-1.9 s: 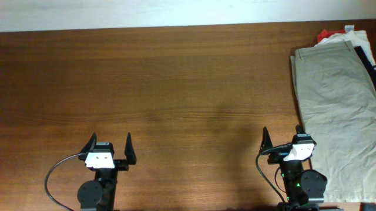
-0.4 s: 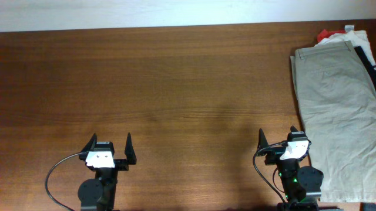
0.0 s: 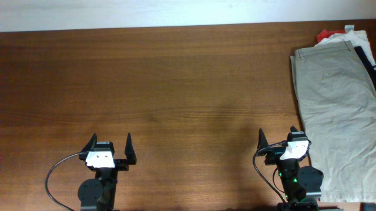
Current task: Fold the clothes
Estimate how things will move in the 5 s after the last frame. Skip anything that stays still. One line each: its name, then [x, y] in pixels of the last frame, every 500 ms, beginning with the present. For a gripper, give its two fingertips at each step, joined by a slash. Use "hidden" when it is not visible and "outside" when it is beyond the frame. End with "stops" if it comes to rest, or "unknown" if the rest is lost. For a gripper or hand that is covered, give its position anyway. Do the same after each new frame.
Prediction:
khaki shorts: [342, 120] [342, 120] [342, 120] [342, 120] [342, 120] [342, 120] [342, 120] [343, 120] [324, 117] [228, 113] [197, 120]
right gripper: [261, 128]/[293, 126] [261, 128]/[293, 126] [261, 128]/[293, 126] [261, 128]/[293, 126] [250, 130]/[279, 122] [272, 94]/[289, 87] [291, 66]/[297, 60] [295, 65]/[297, 63] [277, 65]/[279, 63] [164, 75]/[166, 72] [182, 93]/[185, 86]

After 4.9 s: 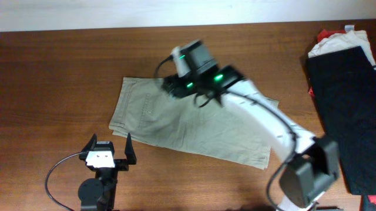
khaki shorts: [197, 120] [197, 120] [199, 115] [202, 109] [204, 105] [204, 105] [204, 105] [204, 105] [211, 105] [165, 103] [163, 99]
left gripper: [95, 133]/[129, 132] [95, 133]/[129, 132] [95, 133]/[129, 132] [95, 133]/[129, 132] [95, 131]/[131, 130] [103, 100]/[137, 106] [122, 84]/[122, 86] [132, 98]/[132, 101] [141, 109]/[141, 112] [97, 94]/[97, 97] [125, 89]/[126, 91]
right gripper: [164, 89]/[168, 83] [251, 107]/[255, 96] [265, 105]/[269, 94] [261, 99]/[265, 87] [267, 89]/[271, 76] [283, 84]/[290, 69] stops

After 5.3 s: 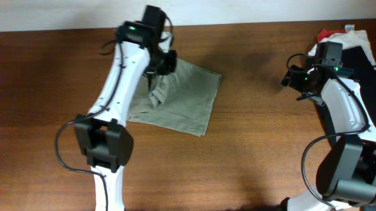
khaki shorts: [172, 97] [187, 101] [191, 101] [192, 102] [197, 105] [197, 105] [197, 105] [184, 94] [99, 85] [56, 74] [69, 57]
left gripper: [155, 88]/[157, 89] [192, 102]/[193, 103] [208, 105]/[210, 106] [200, 107]/[203, 109] [201, 101]/[202, 103] [166, 82]/[166, 85] [171, 91]/[171, 93] [160, 86]/[160, 89] [76, 98]/[76, 100] [45, 95]/[44, 101] [70, 73]/[68, 88]

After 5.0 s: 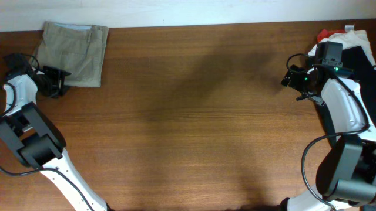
left gripper: [70, 73]/[68, 88] [54, 70]/[42, 94] [46, 64]/[29, 94] [46, 64]/[29, 94] [46, 64]/[29, 94] [46, 64]/[29, 94] [46, 64]/[29, 94] [46, 64]/[29, 94] [50, 68]/[32, 98] [60, 86]/[57, 107] [74, 112]/[96, 118]
right gripper: [283, 84]/[290, 69] [283, 84]/[290, 69] [284, 87]/[294, 72] [297, 134]/[307, 117] [292, 119]/[325, 126] [278, 119]/[308, 120] [273, 122]/[301, 123] [267, 124]/[294, 127] stops

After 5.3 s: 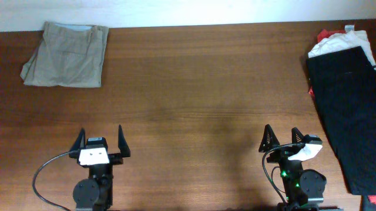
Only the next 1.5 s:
left gripper: [83, 128]/[120, 125] [86, 135]/[122, 131] stops

